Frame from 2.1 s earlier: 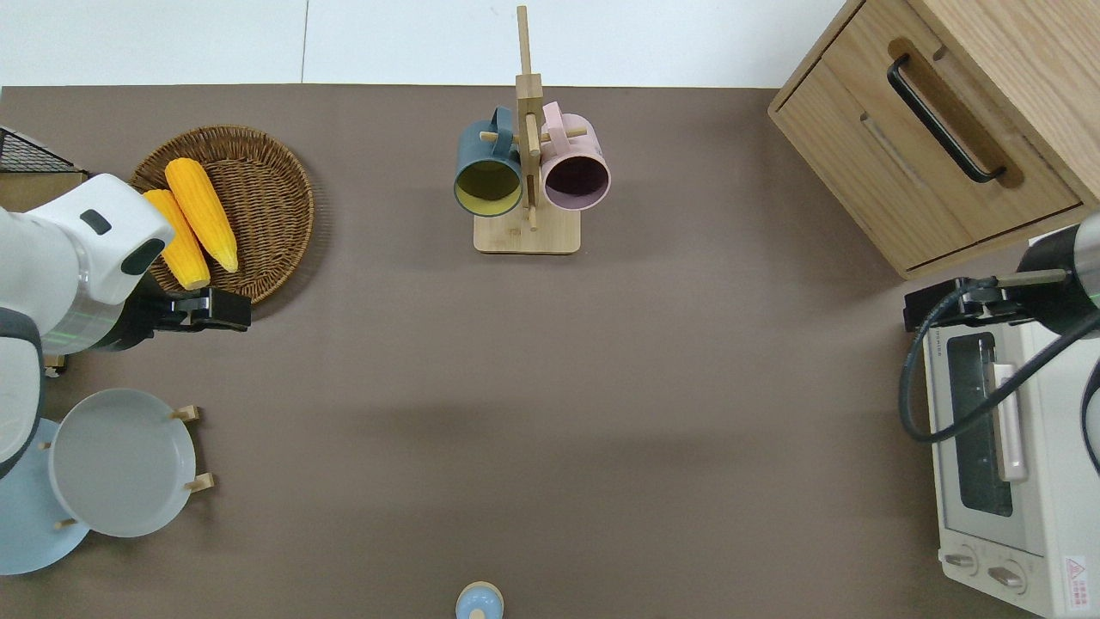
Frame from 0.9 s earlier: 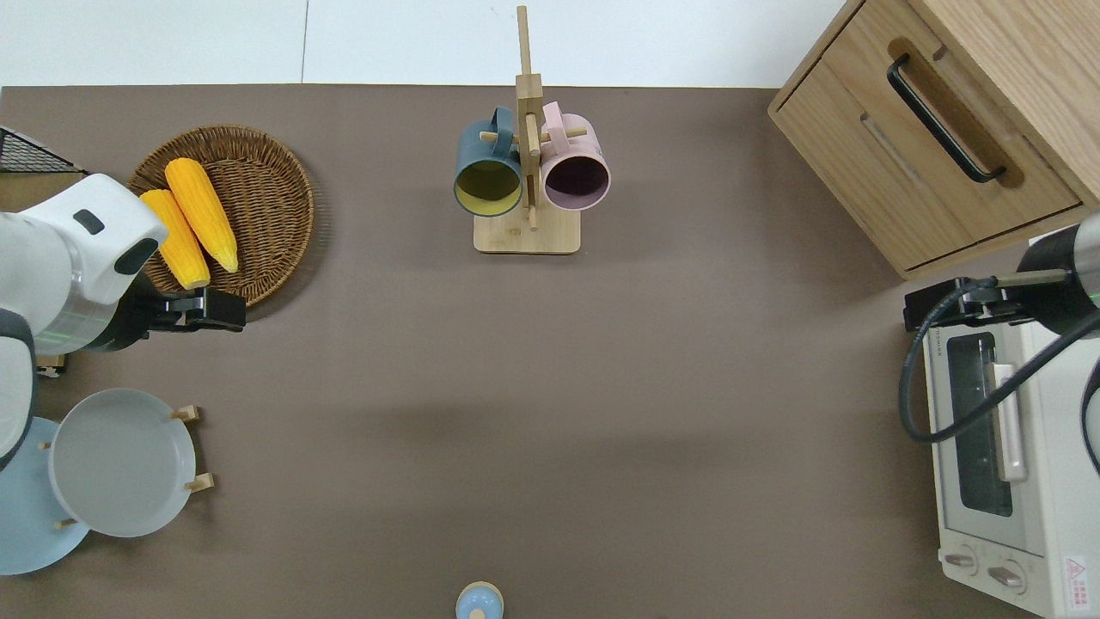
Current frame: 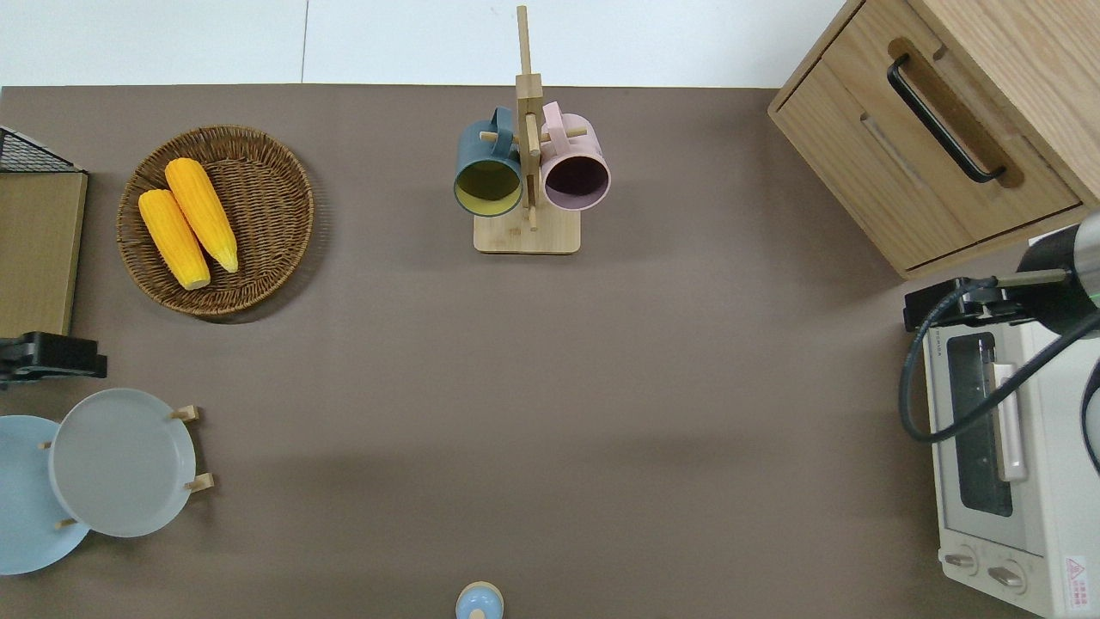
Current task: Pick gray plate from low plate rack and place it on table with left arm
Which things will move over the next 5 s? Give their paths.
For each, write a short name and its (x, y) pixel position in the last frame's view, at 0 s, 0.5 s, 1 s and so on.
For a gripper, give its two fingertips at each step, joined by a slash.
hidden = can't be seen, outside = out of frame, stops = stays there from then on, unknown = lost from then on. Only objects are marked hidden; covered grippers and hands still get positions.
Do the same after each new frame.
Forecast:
gray plate: (122, 463) (122, 463) (122, 463) (122, 463) (122, 463) (122, 463) (122, 463) (121, 463) (89, 467) (54, 473) (86, 471)
left gripper: (96, 356)/(107, 366) (29, 399)/(40, 410) (63, 424)/(67, 432) (102, 446)/(98, 453) (103, 452)/(104, 458) (105, 457)/(109, 464) (106, 460)/(109, 467) (104, 459)/(101, 466) (66, 464)/(63, 472) (26, 469)/(24, 478) (70, 465)/(69, 473)

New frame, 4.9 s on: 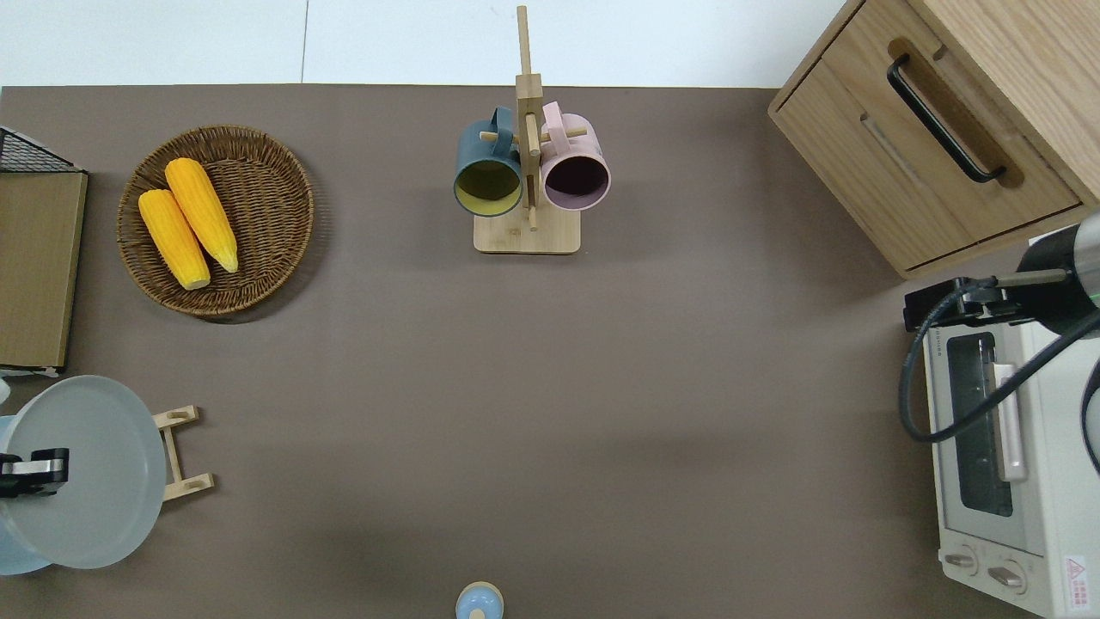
gray plate: (81, 471) (124, 472) (216, 460) (239, 456) (264, 456) (289, 457) (307, 459) (314, 462) (314, 461) (315, 457) (319, 452)
left gripper: (67, 464)/(65, 473) (96, 468)/(96, 476) (185, 469)/(179, 472) (210, 464)/(203, 468) (237, 464)/(230, 468) (264, 464)/(257, 468) (283, 465)/(276, 469) (290, 468)/(283, 472) (295, 467)/(282, 473) (287, 452)/(272, 458) (271, 429)/(257, 434)

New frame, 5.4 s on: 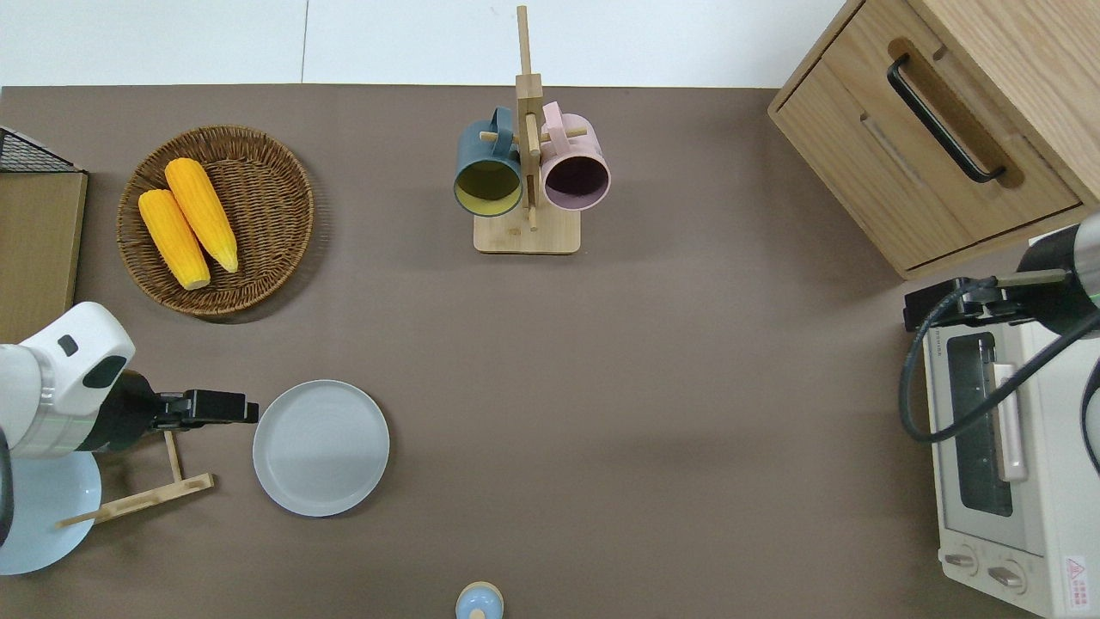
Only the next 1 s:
left gripper: (258, 411)/(246, 414) (235, 402)/(226, 407) (222, 397)/(215, 402)

